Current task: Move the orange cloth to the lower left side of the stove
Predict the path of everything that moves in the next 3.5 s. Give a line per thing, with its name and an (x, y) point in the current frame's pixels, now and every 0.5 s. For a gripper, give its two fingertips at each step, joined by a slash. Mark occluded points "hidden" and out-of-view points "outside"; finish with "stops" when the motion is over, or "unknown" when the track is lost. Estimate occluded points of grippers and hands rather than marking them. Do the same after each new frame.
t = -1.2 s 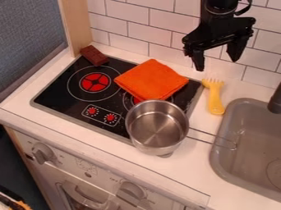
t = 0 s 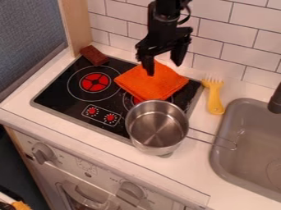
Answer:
orange cloth: (151, 81) (151, 81) (143, 82) (117, 84) (84, 89) (56, 94) (51, 97) (51, 97)
black robot gripper: (151, 75)/(178, 66) (141, 89)/(164, 80) (130, 92)/(153, 82) (104, 92)/(126, 81) (72, 97)/(92, 84) (44, 103)/(62, 87) (35, 103)/(54, 85) (50, 80)/(69, 59)

